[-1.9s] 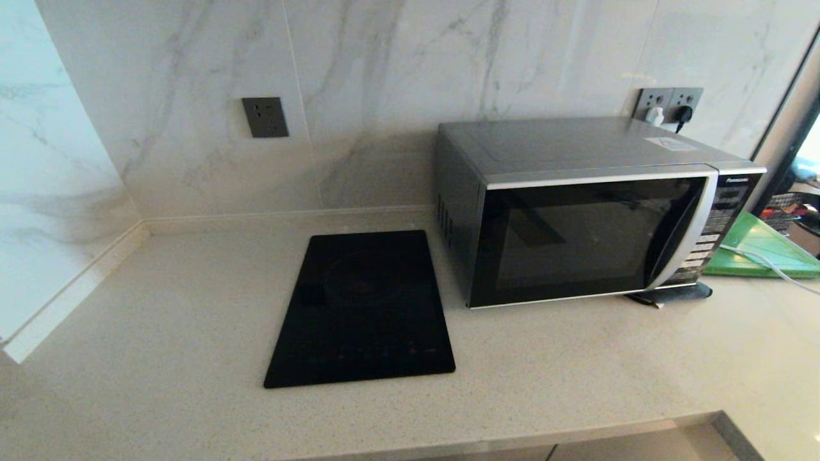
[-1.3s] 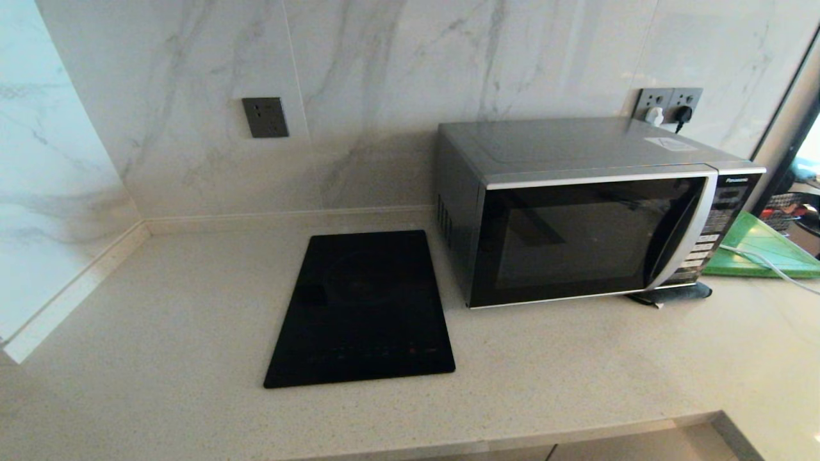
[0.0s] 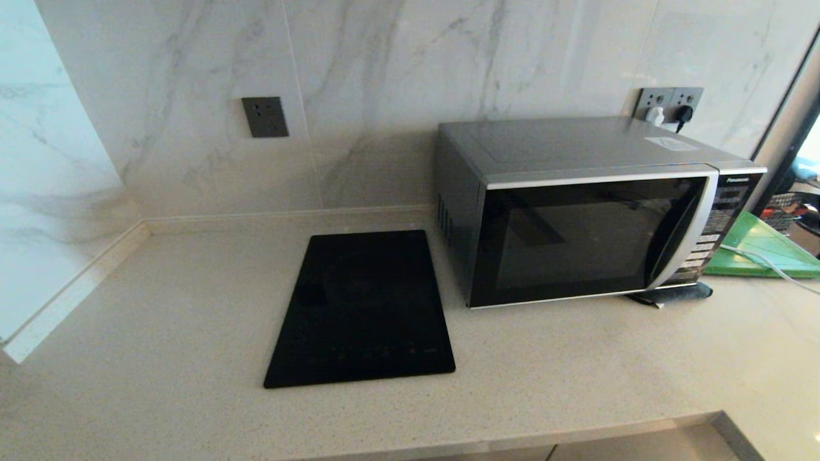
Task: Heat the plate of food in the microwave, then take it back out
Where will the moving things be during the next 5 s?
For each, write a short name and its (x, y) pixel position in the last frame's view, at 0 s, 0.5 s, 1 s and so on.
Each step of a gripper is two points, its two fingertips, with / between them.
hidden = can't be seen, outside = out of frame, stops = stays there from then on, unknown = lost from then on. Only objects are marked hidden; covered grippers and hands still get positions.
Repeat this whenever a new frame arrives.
robot's right gripper: outside outside outside outside (746, 213)/outside (716, 221)/(793, 236) (688, 219)/(764, 233) (675, 229)/(747, 241) (672, 232)/(741, 244) (677, 239)/(746, 252) (683, 238)/(750, 251)

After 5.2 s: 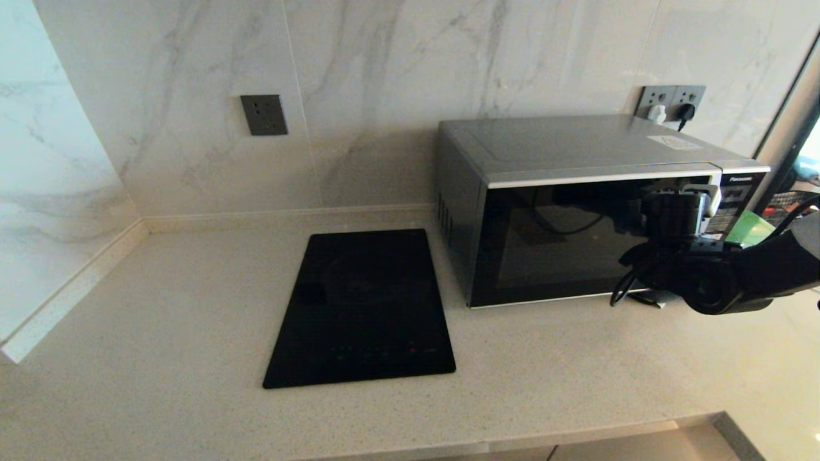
robot's right gripper: (682, 239)/(749, 251) (691, 242)/(729, 249) (704, 248)/(711, 250) (701, 250)/(709, 251) (698, 251)/(702, 252) (697, 248)/(699, 248) (780, 193)/(783, 193) outside outside outside (806, 163)/(809, 164)

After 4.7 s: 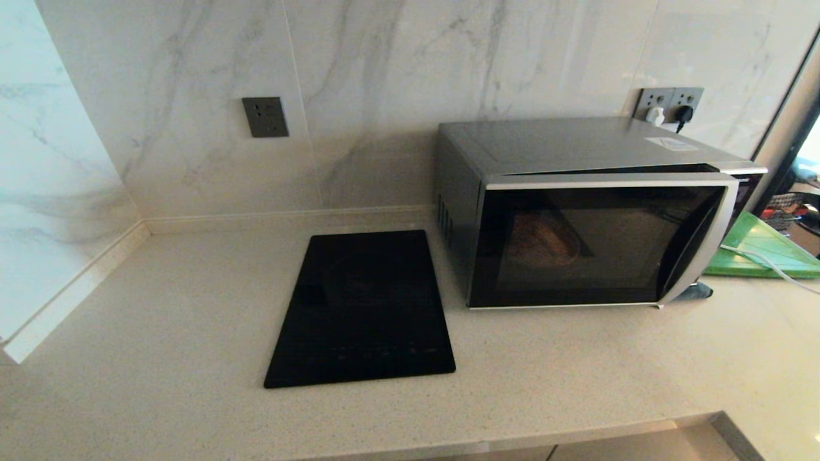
black glass microwave door with silver handle: (598, 242) (598, 242) (598, 242) (598, 242) (599, 243) (606, 248) (617, 256) (633, 271) (649, 291) (653, 303) (655, 309)
robot's right gripper: outside (773, 144)/(775, 145) (720, 135)/(722, 136) (695, 155)/(697, 155) (698, 167)/(700, 167) (708, 169)/(710, 170) (715, 181)/(717, 181) (726, 198)/(729, 198) (761, 216)/(764, 217) (775, 223)/(777, 224) (752, 242)/(754, 243)

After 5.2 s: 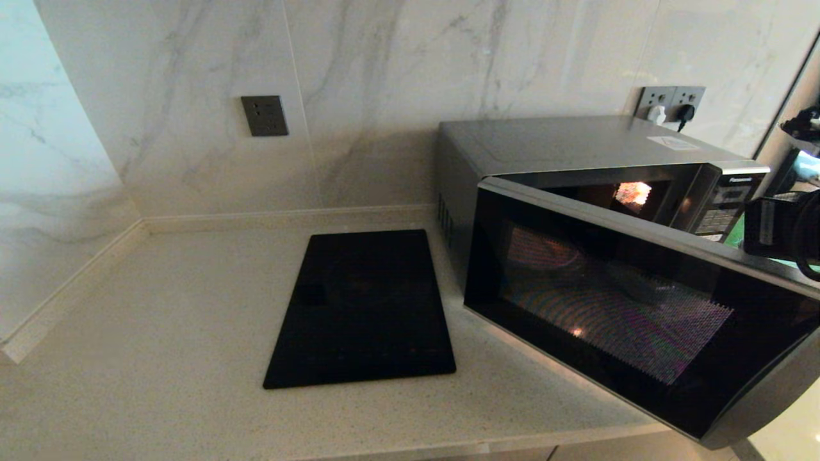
black glass microwave door with silver handle: (655, 310) (654, 328) (630, 348) (591, 362) (552, 362) (549, 362) stops
robot's right gripper: (748, 248)/(750, 249) (725, 266)/(727, 266) (679, 286)/(681, 286) (643, 300)/(645, 300) (624, 303)/(625, 303) (626, 267)/(628, 267) (658, 235)/(660, 236) (608, 235)/(620, 244) (598, 222)/(625, 252) (591, 233)/(619, 271) (577, 253)/(609, 291)

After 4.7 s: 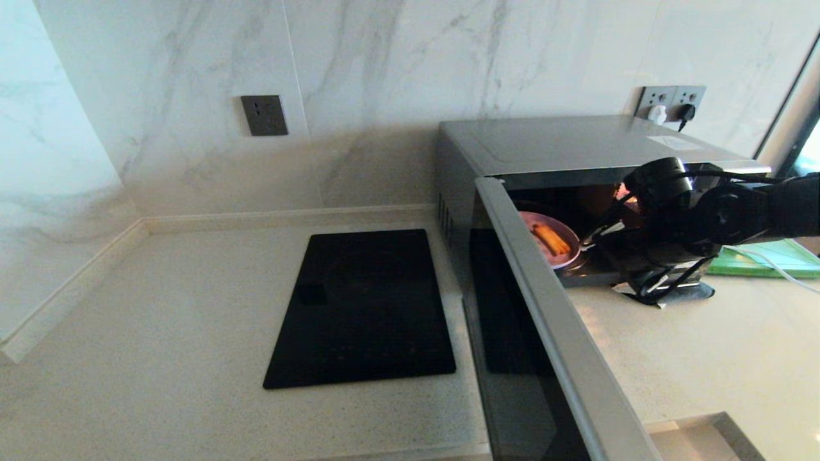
robot's right gripper: (588, 246)/(620, 284) (570, 256)/(602, 294) (558, 261)/(590, 298) (554, 263)/(584, 300) (556, 268)/(588, 305) (563, 267)/(596, 305) (566, 270)/(600, 309) (562, 260)/(595, 298) (557, 262)/(589, 298) (562, 266)/(584, 290) (575, 268)/(577, 270)

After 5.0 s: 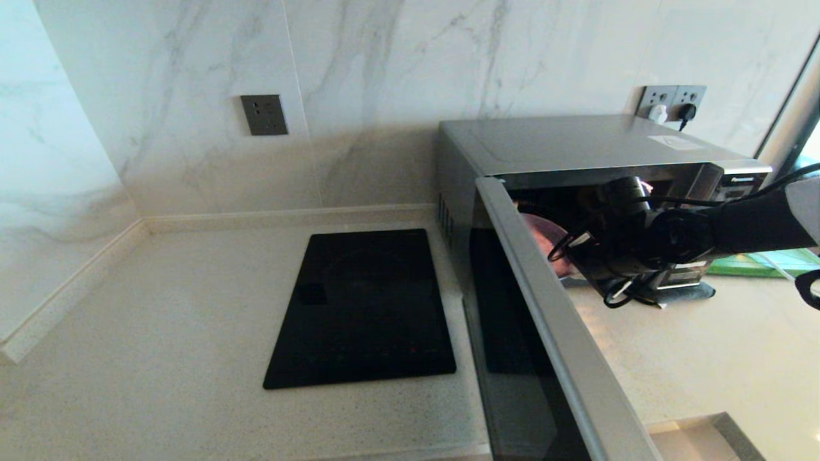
purple plate with fries: (536, 247) (540, 245) (545, 243) (557, 249) (597, 266) (657, 293) (682, 317) (663, 309) (663, 288) (664, 264) (658, 240)
robot's right gripper: (575, 268)/(577, 270) (578, 263)/(579, 264) (581, 261)/(582, 262) (601, 268)/(602, 269) (655, 291)/(656, 293) (738, 322)/(740, 324) (756, 355)/(758, 357) (728, 349)/(729, 351) (727, 332)/(728, 334) (724, 301)/(725, 303) (714, 284)/(715, 286)

